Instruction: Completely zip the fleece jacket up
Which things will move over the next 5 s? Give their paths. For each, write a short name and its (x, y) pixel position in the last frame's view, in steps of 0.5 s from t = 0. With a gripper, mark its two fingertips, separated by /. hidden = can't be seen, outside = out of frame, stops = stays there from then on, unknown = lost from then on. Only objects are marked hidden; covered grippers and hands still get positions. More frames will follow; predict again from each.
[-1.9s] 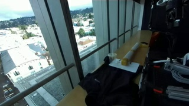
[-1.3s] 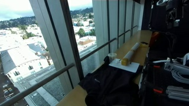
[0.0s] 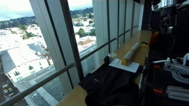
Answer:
gripper: (163, 33)/(169, 33) (146, 42)/(150, 44) (133, 52)/(134, 56) (124, 60)/(123, 64) (121, 63)/(119, 68) (123, 65)/(122, 69) (123, 64)/(121, 68) (121, 64)/(119, 68) (120, 66)/(118, 71) (118, 67)/(116, 72) (118, 67)/(116, 72)

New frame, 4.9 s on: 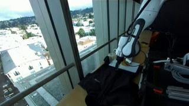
jacket zipper pull: (118, 69) (118, 69) (118, 69) (118, 69) (118, 69) (118, 69) (118, 69) (117, 72) (116, 75) (114, 78) (112, 81)
gripper: (118, 67)/(116, 72) (117, 68)/(115, 72) (118, 68)/(116, 72) (119, 68)/(117, 72) (119, 68)/(118, 72) (119, 69)/(118, 70) (118, 69)/(118, 70) (117, 71)/(117, 72) (116, 75)/(116, 76) (114, 78)/(114, 78) (111, 81)/(111, 81)

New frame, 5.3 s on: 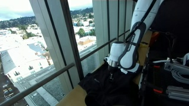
jacket zipper pull: (111, 82) (109, 81) (108, 84) (107, 89) (106, 94) (104, 98) (103, 100) (102, 102) stops
gripper: (110, 82)/(110, 82) (108, 81)/(108, 81) (107, 84)/(107, 84) (106, 89)/(106, 90) (104, 94)/(104, 95) (102, 98)/(102, 99) (100, 101)/(100, 102) (99, 103)/(99, 104) (99, 103)/outside (100, 95)/(101, 105) (109, 80)/(109, 88)

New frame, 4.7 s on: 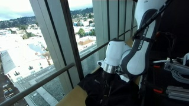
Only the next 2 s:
gripper: (104, 87)/(104, 97) (112, 74)/(112, 81) (117, 65)/(116, 70) (117, 56)/(117, 60) (117, 52)/(117, 55)

